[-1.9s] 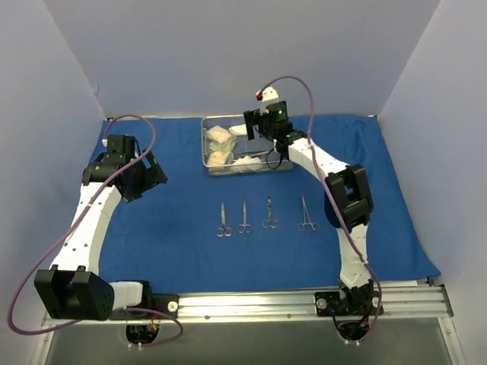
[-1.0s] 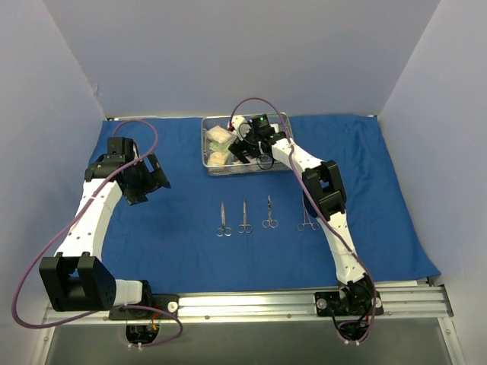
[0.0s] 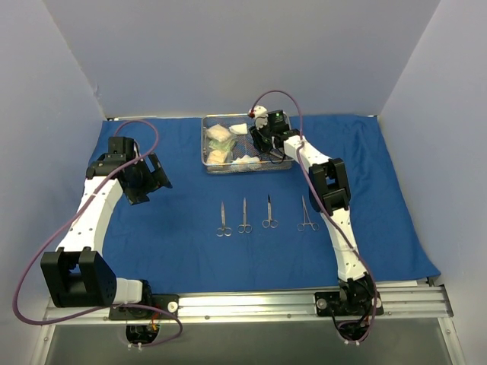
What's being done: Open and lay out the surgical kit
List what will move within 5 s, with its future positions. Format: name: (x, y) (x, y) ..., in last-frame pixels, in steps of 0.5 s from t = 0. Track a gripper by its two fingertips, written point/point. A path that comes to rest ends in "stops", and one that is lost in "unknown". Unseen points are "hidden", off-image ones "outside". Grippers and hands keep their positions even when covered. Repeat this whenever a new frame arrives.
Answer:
long steel tweezers: (266, 151) (266, 150) (264, 140) (257, 132) (243, 138) (229, 142) (224, 139) (221, 137) (218, 138) (213, 143) (200, 164)
robot's left gripper: (149, 199)/(171, 186) (150, 199)/(172, 186) (153, 197)/(175, 184) (157, 194)/(177, 181) (197, 182)/(219, 176) (220, 180)/(236, 176) (232, 170)/(241, 167) (230, 164)/(235, 163) (227, 162)/(230, 161) (227, 161)/(227, 161) (217, 180)/(217, 180)
robot's right gripper: (255, 145)/(259, 143) (255, 143)/(255, 143) (256, 132)/(256, 132) (260, 114)/(260, 114) (241, 133)/(241, 133) (231, 147)/(231, 147) (227, 142)/(227, 142) (223, 139)/(223, 139) (220, 143)/(220, 143) (217, 144)/(217, 144) (222, 141)/(231, 142)

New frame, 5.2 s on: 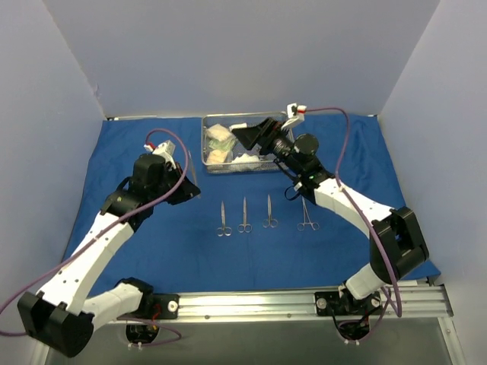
long steel tweezers: (193, 174) (183, 210) (187, 220) (189, 224) stops
medium steel tweezers: (260, 153) (260, 153) (260, 153) (260, 153) (260, 153) (260, 153) (260, 153) (260, 153) hidden (265, 148) (264, 140)
robot's left gripper: (199, 191)/(199, 191) (182, 228)/(182, 228) (188, 235)/(188, 235) (189, 237)/(191, 237) (179, 237)/(197, 236) (180, 202)/(206, 199) (169, 192)/(194, 184) (169, 195)/(193, 187) (167, 195)/(191, 186) (168, 195)/(191, 186) (172, 193)/(195, 185)
robot's right gripper: (235, 131)/(248, 133) (274, 123)/(297, 125) (284, 131)/(309, 134) (287, 133)/(312, 137) (291, 134)/(317, 138) (277, 122)/(302, 118) (260, 150)/(280, 142) (260, 159)/(277, 151) (262, 159)/(267, 156) (262, 157)/(262, 157) (266, 141)/(266, 141)

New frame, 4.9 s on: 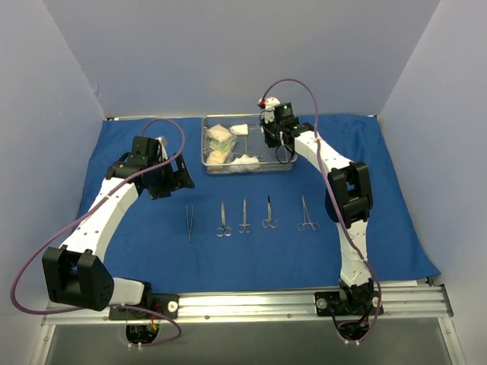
medium steel tweezers: (266, 141) (243, 133) (219, 142) (213, 158) (209, 168) (206, 165) (203, 160) (193, 167) (183, 175) (173, 183) (169, 209)
robot's left gripper: (171, 194)/(194, 185) (207, 170)/(222, 163) (214, 157)/(227, 155) (208, 156)/(217, 154) (201, 164)/(210, 159) (198, 165)/(206, 160) (195, 167)/(205, 161) (197, 166)/(202, 162) (199, 168)/(200, 167) (175, 177)/(176, 176) (169, 207)/(170, 207)
robot's right gripper: (266, 142)/(266, 142) (244, 137)/(244, 137) (224, 154)/(224, 154) (217, 164)/(217, 164) (210, 174)/(210, 174) (214, 168)/(214, 168) (210, 169)/(210, 169) (206, 172)/(206, 172) (203, 178)/(207, 173) (212, 181)/(228, 165) (259, 155)/(284, 145)

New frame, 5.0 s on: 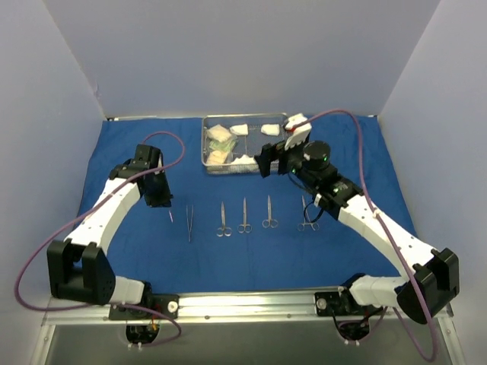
medium steel tweezers: (169, 208) (170, 220) (173, 223) (176, 227) stops
robot's left gripper: (169, 205)/(170, 205) (175, 222)/(176, 222) (178, 229)/(178, 229) (177, 228)/(178, 228) (176, 228)/(181, 228) (166, 224)/(185, 224) (152, 182)/(180, 179) (156, 184)/(182, 179) (162, 188)/(187, 183) stops
robot's right gripper: (256, 157)/(281, 146) (270, 155)/(295, 147) (273, 156)/(298, 148) (274, 155)/(299, 148) (274, 155)/(299, 148) (276, 156)/(301, 149) (270, 146)/(295, 136) (243, 160)/(256, 143) (231, 157)/(242, 139) (242, 162)/(249, 143) (239, 156)/(241, 152)

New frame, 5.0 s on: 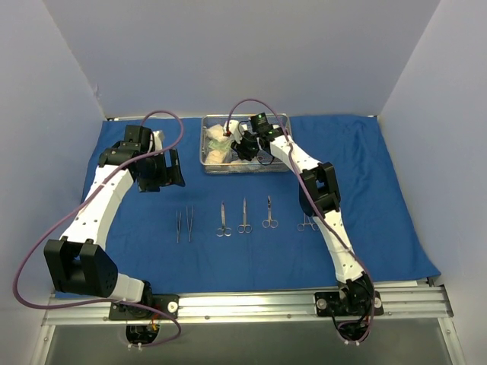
short steel tweezers: hidden hidden (253, 129) (249, 132) (242, 138) (240, 145) (239, 149) (238, 151) (237, 151) hidden hidden
robot's left gripper: (160, 190)/(184, 184) (160, 189)/(185, 183) (163, 182)/(186, 175) (182, 173)/(206, 170) (218, 172)/(242, 172) (229, 174)/(249, 174) (233, 170)/(245, 169) (236, 169)/(243, 169) (239, 167)/(240, 167) (212, 188)/(212, 188) (169, 218)/(169, 218)
robot's right gripper: (239, 156)/(241, 152) (239, 154)/(239, 154) (246, 134)/(246, 134) (258, 120)/(258, 120) (245, 137)/(245, 137) (240, 145)/(240, 145) (241, 147)/(241, 147) (238, 150)/(238, 150) (237, 151)/(239, 152) (266, 127)/(284, 134) (312, 131)/(337, 142)

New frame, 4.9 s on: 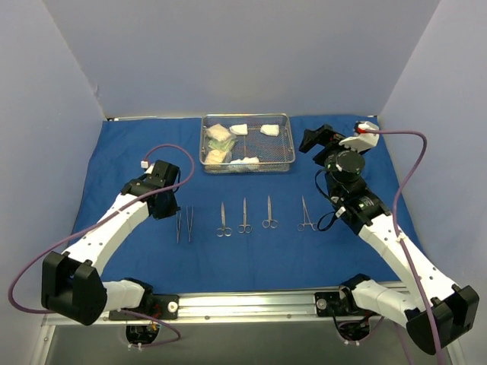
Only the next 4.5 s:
robot's left gripper: (170, 215)/(170, 215) (169, 235)/(169, 235) (172, 240)/(172, 240) (173, 237)/(173, 237) (167, 244)/(173, 242) (161, 246)/(175, 243) (151, 197)/(178, 188) (146, 224)/(171, 212) (160, 230)/(175, 221) (162, 233)/(172, 228)
robot's right gripper: (308, 131)/(333, 142) (315, 134)/(340, 146) (318, 135)/(342, 147) (322, 135)/(346, 147) (324, 135)/(349, 147) (325, 135)/(349, 147) (324, 136)/(350, 146) (313, 141)/(339, 148) (309, 143)/(335, 149) (308, 145)/(334, 151)

